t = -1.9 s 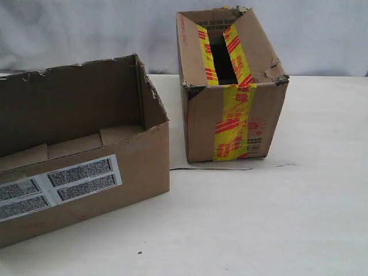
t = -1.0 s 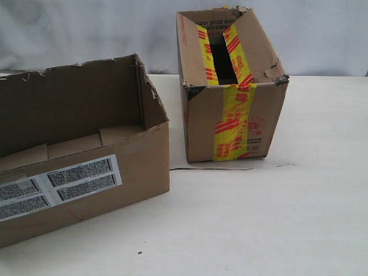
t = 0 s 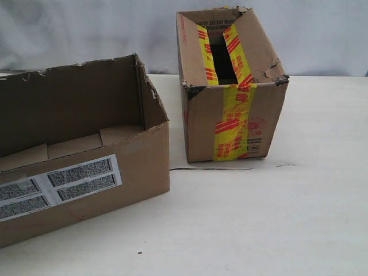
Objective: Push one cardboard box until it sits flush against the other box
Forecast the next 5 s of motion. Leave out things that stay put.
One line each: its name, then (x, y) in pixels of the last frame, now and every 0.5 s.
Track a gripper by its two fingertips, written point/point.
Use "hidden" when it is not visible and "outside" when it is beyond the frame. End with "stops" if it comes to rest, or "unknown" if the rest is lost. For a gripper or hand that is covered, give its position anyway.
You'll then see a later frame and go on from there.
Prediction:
open cardboard box with white labels: (76, 148) (90, 147) (102, 147) (103, 148) (104, 149) (104, 150) (103, 150) (96, 146) (91, 143) (88, 142) (88, 142)
cardboard box with yellow tape: (230, 86) (230, 86) (239, 85) stops
robot's left gripper: outside outside outside outside (15, 179)/(15, 179) (68, 145)/(68, 145) (249, 130)/(249, 130) (219, 109)/(219, 109) outside outside outside

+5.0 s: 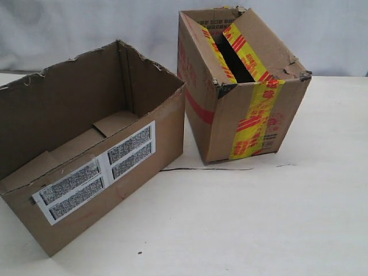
open cardboard box with white labels: (88, 142) (88, 142) (88, 142) (96, 138) (105, 131) (113, 116) (115, 95) (113, 88) stops
robot's left gripper: outside outside outside (6, 167)/(6, 167) (73, 171)/(73, 171) (124, 158)/(124, 158) (138, 114)/(138, 114) (142, 113)/(142, 113) (36, 75)/(36, 75) outside outside

